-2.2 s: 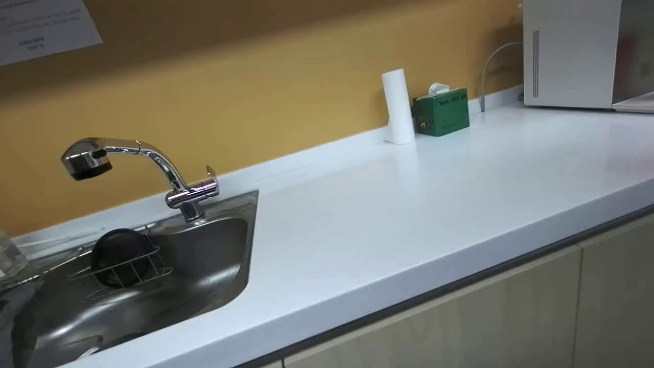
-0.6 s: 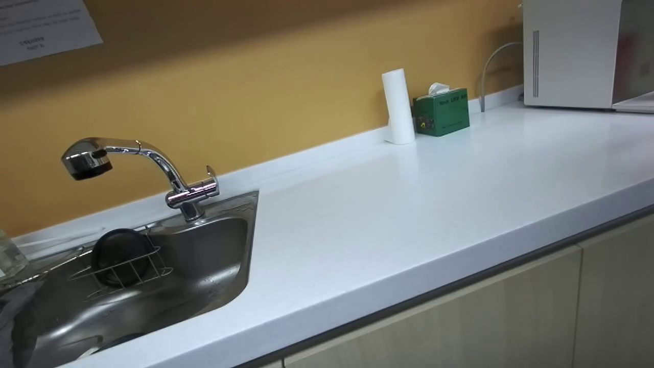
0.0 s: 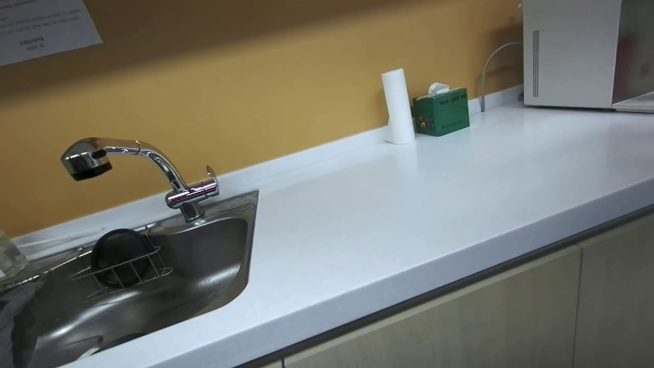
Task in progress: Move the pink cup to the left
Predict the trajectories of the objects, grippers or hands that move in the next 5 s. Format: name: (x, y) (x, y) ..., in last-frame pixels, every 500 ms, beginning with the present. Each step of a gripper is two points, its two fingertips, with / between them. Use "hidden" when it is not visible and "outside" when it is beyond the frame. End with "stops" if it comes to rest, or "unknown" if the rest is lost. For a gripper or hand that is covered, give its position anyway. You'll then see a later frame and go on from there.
black robot gripper: outside outside outside (610, 46)/(619, 32) (624, 56)/(634, 42) outside outside outside outside outside outside

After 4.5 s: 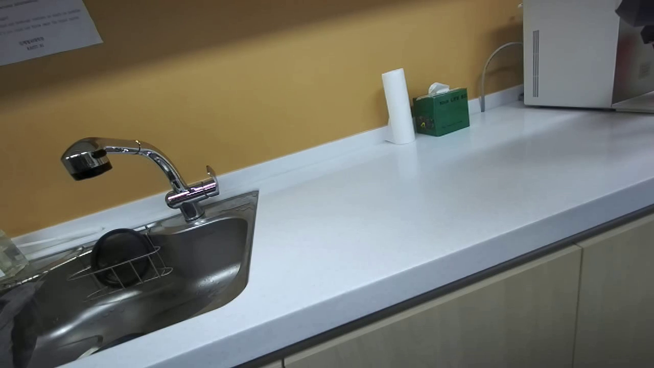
pink plastic cup: hidden hidden hidden hidden hidden (647, 61) (637, 65) (618, 72) (605, 90) (589, 99) (590, 98)
black robot gripper: outside outside outside outside outside (626, 53)/(631, 49) (616, 58)/(620, 54) (596, 68)/(600, 64) (582, 85)/(588, 80) (565, 91)/(585, 85) (586, 104)/(600, 93)

